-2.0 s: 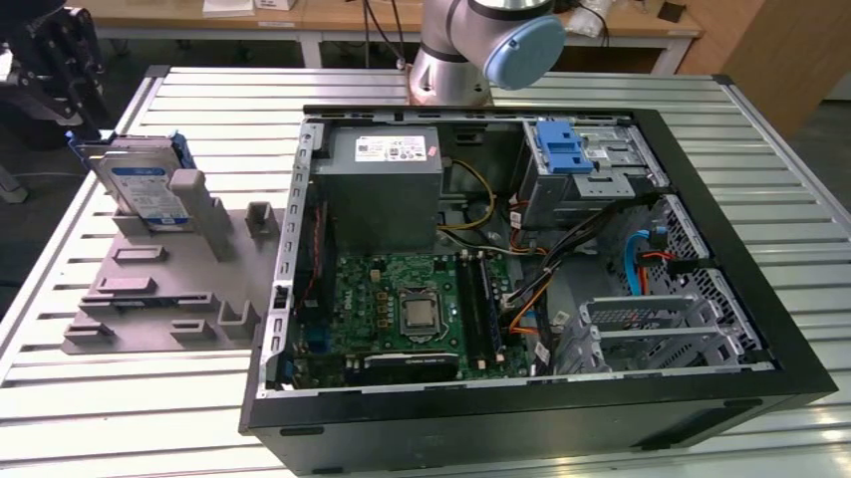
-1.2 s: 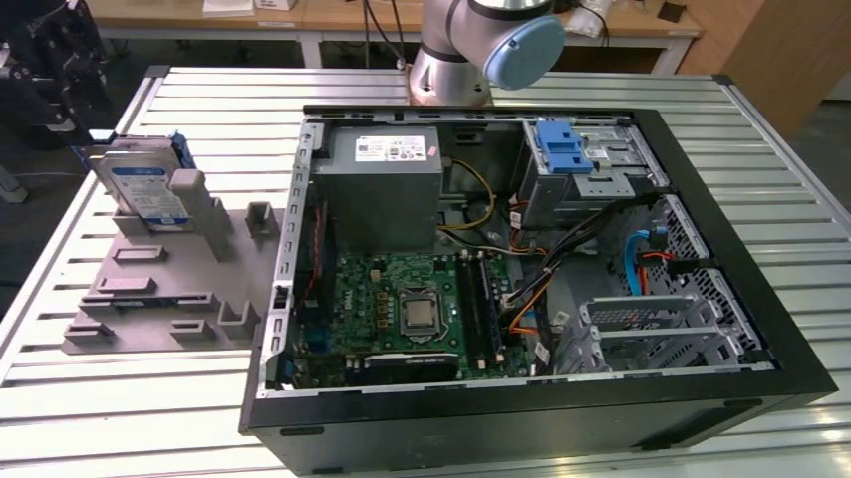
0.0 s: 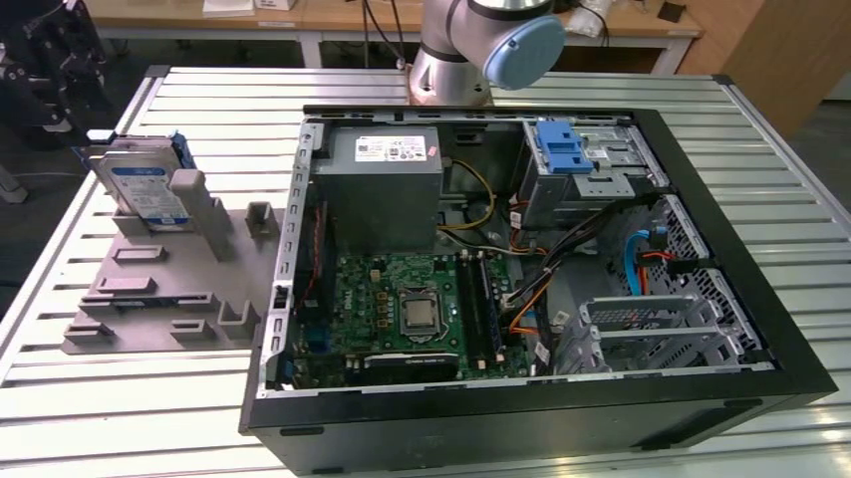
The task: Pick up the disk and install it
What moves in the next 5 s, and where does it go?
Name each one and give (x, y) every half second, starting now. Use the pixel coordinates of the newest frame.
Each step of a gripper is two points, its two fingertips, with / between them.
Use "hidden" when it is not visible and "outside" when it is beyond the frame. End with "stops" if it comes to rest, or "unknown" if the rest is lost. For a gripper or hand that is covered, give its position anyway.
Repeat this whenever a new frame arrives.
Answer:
gripper: (106, 113)/(84, 146) (106, 113)/(84, 146) (106, 114)/(84, 146) (108, 115)/(86, 147) (109, 121)/(87, 153) (110, 127)/(90, 159) (112, 133)/(94, 160) (115, 134)/(98, 161) (115, 137)/(99, 165) (118, 141)/(101, 168) (119, 143)/(103, 170)

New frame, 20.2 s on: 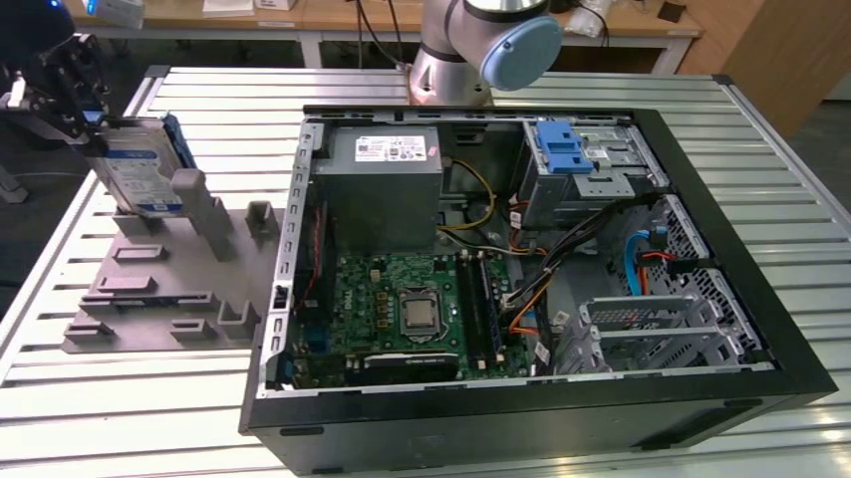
hard disk in blue caddy: (138, 165) (138, 162) (137, 161) (137, 160) (137, 159) (136, 157) (135, 155) (134, 153) (133, 150) stops
gripper: (110, 141)/(100, 156) (108, 138)/(98, 153) (107, 136)/(97, 152) (107, 135)/(97, 151) (106, 134)/(96, 150) (104, 131)/(94, 147) (102, 128)/(92, 144) (101, 126)/(90, 142) (99, 124)/(89, 139) stops

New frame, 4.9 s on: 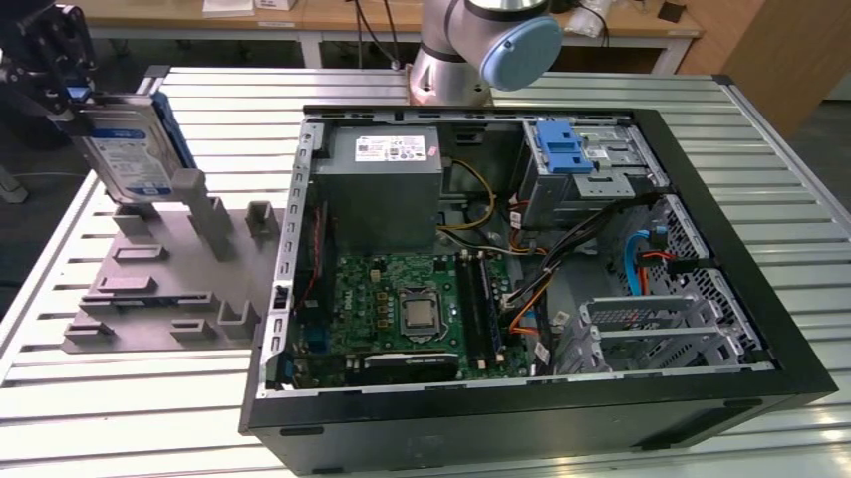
hard disk in blue caddy: (132, 146) (131, 144) (131, 142) (130, 140) (129, 138) (129, 137) (128, 135) (127, 133) stops
gripper: (97, 120)/(86, 136) (95, 117)/(84, 133) (94, 115)/(83, 131) (92, 113)/(81, 128) (91, 111)/(80, 127) (90, 109)/(79, 125) (89, 107)/(77, 123) (88, 106)/(76, 121) (87, 104)/(75, 120) stops

